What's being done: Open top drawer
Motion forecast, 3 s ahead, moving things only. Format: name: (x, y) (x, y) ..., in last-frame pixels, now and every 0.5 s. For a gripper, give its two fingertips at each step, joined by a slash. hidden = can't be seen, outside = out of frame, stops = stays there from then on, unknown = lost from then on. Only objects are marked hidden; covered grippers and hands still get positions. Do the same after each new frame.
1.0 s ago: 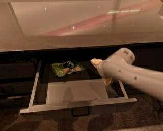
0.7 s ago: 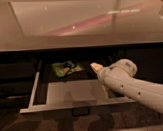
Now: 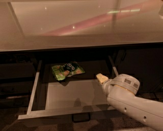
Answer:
gray drawer with black handle: (78, 91) (78, 92) (78, 92) (79, 99) (80, 102) stops
green chip bag: (67, 71) (67, 71) (67, 71) (67, 78) (67, 81) stops
robot gripper: (97, 75)/(110, 104) (96, 74)/(110, 104) (97, 76)/(112, 107) (103, 86)/(117, 120) (106, 90)/(121, 125) (105, 76)/(119, 111) (105, 62)/(117, 93)

